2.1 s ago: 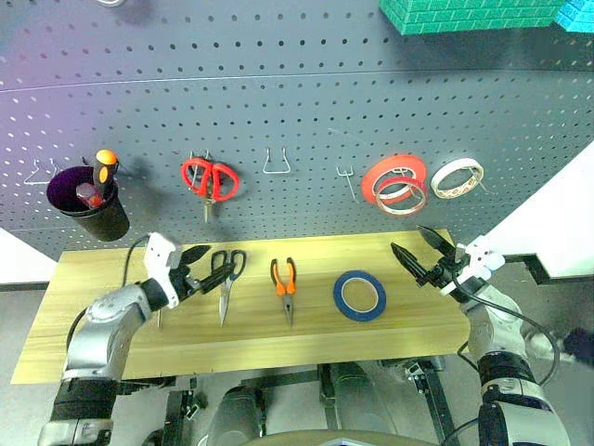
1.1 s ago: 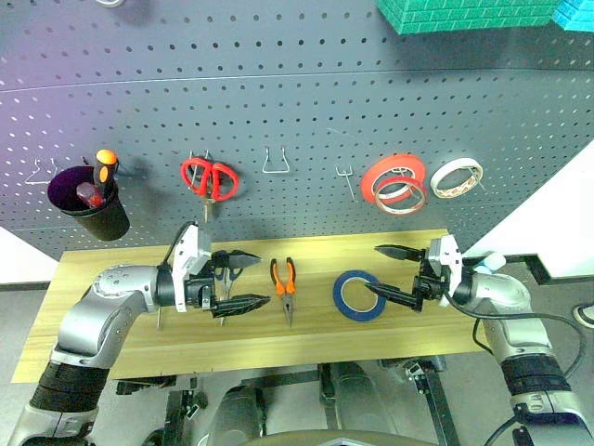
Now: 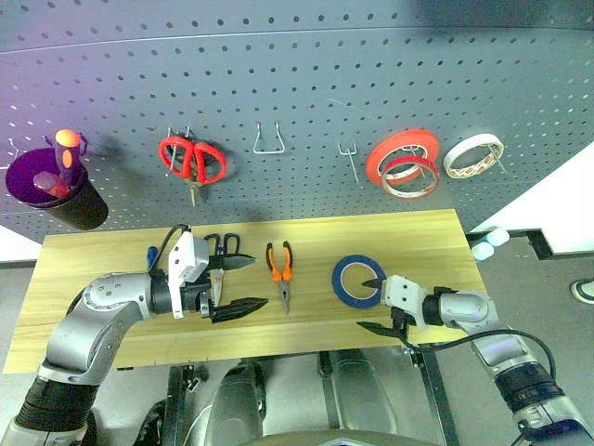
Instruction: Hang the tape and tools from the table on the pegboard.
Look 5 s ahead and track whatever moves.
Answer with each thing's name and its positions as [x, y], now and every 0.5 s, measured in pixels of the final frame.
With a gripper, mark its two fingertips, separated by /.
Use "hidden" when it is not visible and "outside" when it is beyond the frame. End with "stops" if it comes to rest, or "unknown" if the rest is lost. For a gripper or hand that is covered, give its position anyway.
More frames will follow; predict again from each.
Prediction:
blue tape roll: [358, 282] [360, 280] [360, 280] [362, 279] [366, 276] [373, 259] [380, 242] [386, 229] [385, 211] [380, 195] [366, 188]
red-handled scissors: [192, 166] [191, 163] [191, 163] [193, 162] [201, 159] [200, 158] [199, 158] [198, 157] [200, 159] stops
left gripper: [258, 259]/[269, 300] [256, 259]/[269, 300] [255, 258]/[269, 298] [253, 255]/[268, 295] [252, 251]/[266, 294] [253, 241]/[267, 285] [254, 232]/[267, 276] [251, 219]/[265, 262] [248, 214]/[262, 256] [245, 210]/[260, 252] [244, 210]/[259, 252]
right gripper: [361, 283]/[356, 323] [360, 281]/[359, 318] [362, 289]/[363, 314] [362, 294]/[362, 304] [364, 293]/[363, 308] [370, 275]/[367, 290] [377, 258]/[371, 272] [382, 242]/[374, 256] [377, 226]/[367, 238] [370, 212]/[359, 223] [354, 205]/[343, 216]

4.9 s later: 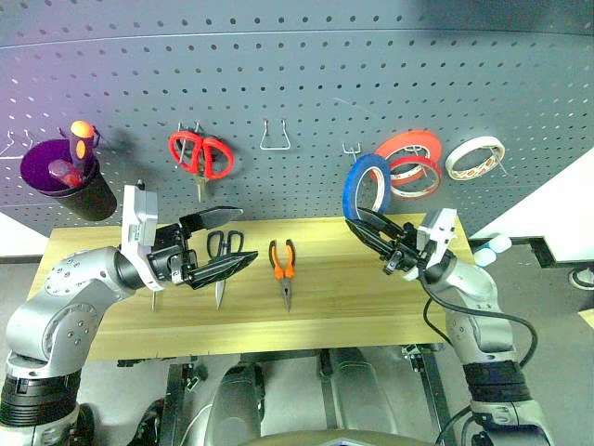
blue tape roll: [368, 190] [359, 177] [357, 178] [359, 176] [355, 176] [362, 176] [360, 176] [360, 177] [362, 176] [368, 175] [368, 175]
left gripper: [244, 211]/[259, 253] [244, 205]/[262, 248] [232, 215]/[251, 256] [216, 227]/[238, 265] [198, 245]/[223, 282] [195, 248]/[221, 286] [199, 246]/[224, 283] [202, 244]/[228, 282] [201, 244]/[228, 282] [201, 248]/[228, 286] [202, 253]/[228, 293]
right gripper: [356, 208]/[345, 219] [346, 193]/[335, 204] [340, 207]/[321, 223] [334, 225]/[308, 243] [324, 240]/[305, 253] [303, 233]/[288, 250] [292, 235]/[278, 256] [292, 237]/[281, 260] [287, 237]/[274, 261] [284, 237]/[270, 260] [287, 234]/[275, 257]

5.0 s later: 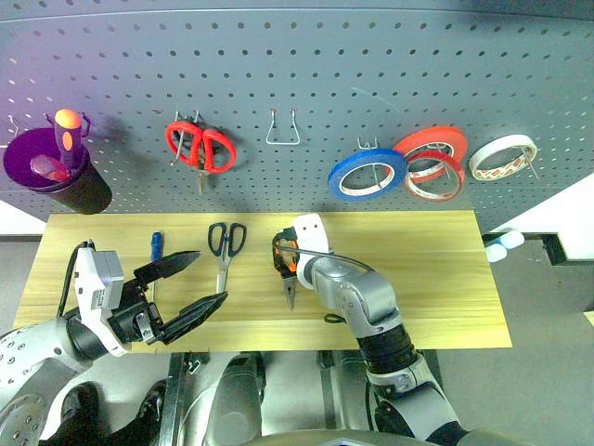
orange-handled pliers: [288, 269] [288, 269] [288, 269] [286, 268] [285, 266] [283, 264] [295, 258] [317, 269] [323, 260] [312, 249] [310, 231]
left gripper: [202, 253]/[228, 293] [203, 256]/[228, 298] [200, 254]/[227, 295] [199, 252]/[228, 293] [199, 251]/[228, 292] [199, 250]/[228, 291] [199, 247]/[229, 287] [199, 236]/[226, 275] [201, 225]/[228, 260] [203, 216]/[232, 250] [197, 216]/[226, 251]
right gripper: [287, 234]/[275, 257] [289, 238]/[277, 263] [283, 240]/[272, 266] [284, 244]/[274, 267] [285, 249]/[275, 268] [285, 253]/[276, 269] [301, 252]/[286, 262] [323, 262]/[309, 273] [332, 258]/[316, 268] [323, 245]/[305, 259] [321, 227]/[304, 245]

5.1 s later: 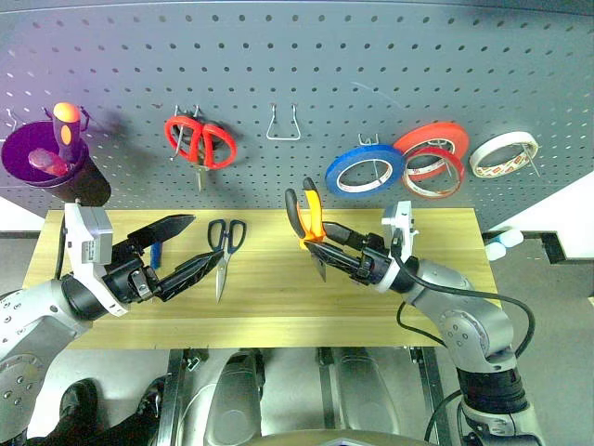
blue tape roll: [366, 171] [368, 171] [365, 174] [361, 182] [364, 183] [365, 184] [363, 185] [363, 185] [361, 185] [363, 183] [366, 180]
orange-handled pliers: [309, 228] [303, 191] [300, 159] [299, 126] [299, 95] [297, 89] [281, 183] [248, 258] [237, 269] stops
red-handled scissors: [200, 149] [205, 149] [209, 154] [214, 159] [218, 159] [221, 161] [216, 167] [218, 169] [211, 167] [213, 166] [217, 164]
left gripper: [196, 216]/[225, 251] [198, 216]/[227, 250] [192, 202]/[225, 236] [181, 176]/[220, 211] [183, 177]/[222, 212] [185, 180]/[223, 215] [185, 188]/[222, 223] [184, 193]/[220, 228] [184, 195]/[218, 229] [184, 200]/[218, 233] [186, 207]/[220, 240]
right gripper: [320, 223]/[303, 242] [316, 188]/[297, 207] [313, 156]/[293, 175] [312, 125]/[291, 143] [312, 97]/[289, 112] [311, 73]/[287, 87] [304, 72]/[285, 84] [301, 74]/[284, 85] [306, 82]/[289, 93] [302, 115]/[288, 133] [280, 202]/[272, 225]

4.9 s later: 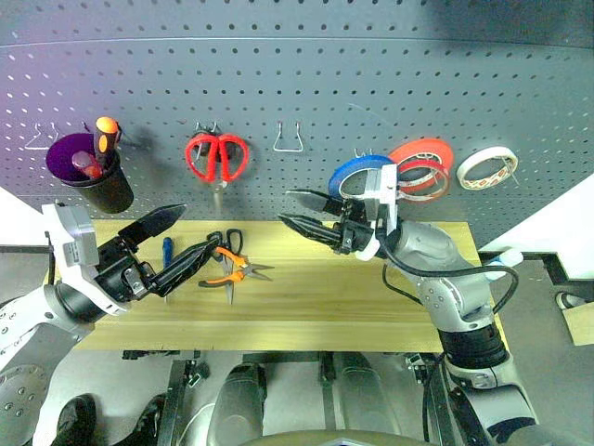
blue tape roll: [365, 180] [371, 179] [374, 176] [377, 172] [377, 171] [378, 170] stops
orange-handled pliers: [237, 269] [236, 268] [235, 265] [234, 262] [234, 260] [234, 260] [234, 260] [222, 261] [213, 260] [258, 269] [309, 260]
red-handled scissors: [217, 164] [216, 160] [213, 159] [211, 158] [207, 157] [209, 156] [211, 155] stops
left gripper: [186, 205]/[220, 238] [186, 216]/[218, 248] [185, 221]/[218, 253] [184, 227]/[219, 259] [185, 231]/[220, 264] [185, 230]/[221, 263] [185, 230]/[221, 262] [185, 229]/[222, 261] [186, 226]/[223, 259] [185, 219]/[222, 252] [186, 216]/[220, 249]
right gripper: [286, 192]/[278, 216] [258, 240]/[251, 263] [253, 241]/[246, 270] [249, 243]/[240, 278] [249, 244]/[242, 282] [254, 250]/[249, 278] [248, 257]/[244, 269] [240, 261]/[237, 270] [235, 261]/[232, 272] [277, 270]/[275, 281] [323, 264]/[318, 271]

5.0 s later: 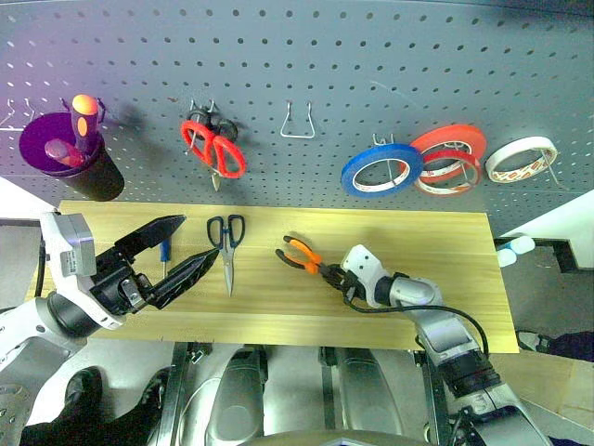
orange-handled pliers: [309, 260] [347, 246] [354, 263] [343, 276] [343, 277] [343, 277] [343, 277] [341, 273] [335, 272] [321, 266] [312, 226]
red-handled scissors: [213, 153] [213, 152] [202, 153] [201, 153] [202, 153] stops
left gripper: [186, 216]/[220, 249] [185, 219]/[217, 252] [197, 252]/[217, 289] [196, 244]/[218, 281] [197, 246]/[219, 282] [198, 248]/[222, 283] [201, 242]/[226, 277] [201, 244]/[226, 279] [201, 245]/[226, 279] [205, 237]/[229, 271] [204, 230]/[228, 264]
right gripper: [323, 264]/[318, 271] [359, 258]/[354, 268] [360, 267]/[354, 276] [351, 284]/[342, 295] [351, 260]/[335, 279] [340, 256]/[325, 277] [340, 259]/[327, 278] [343, 264]/[331, 277] [339, 266]/[324, 277] [329, 258]/[311, 274] [319, 218]/[300, 240]

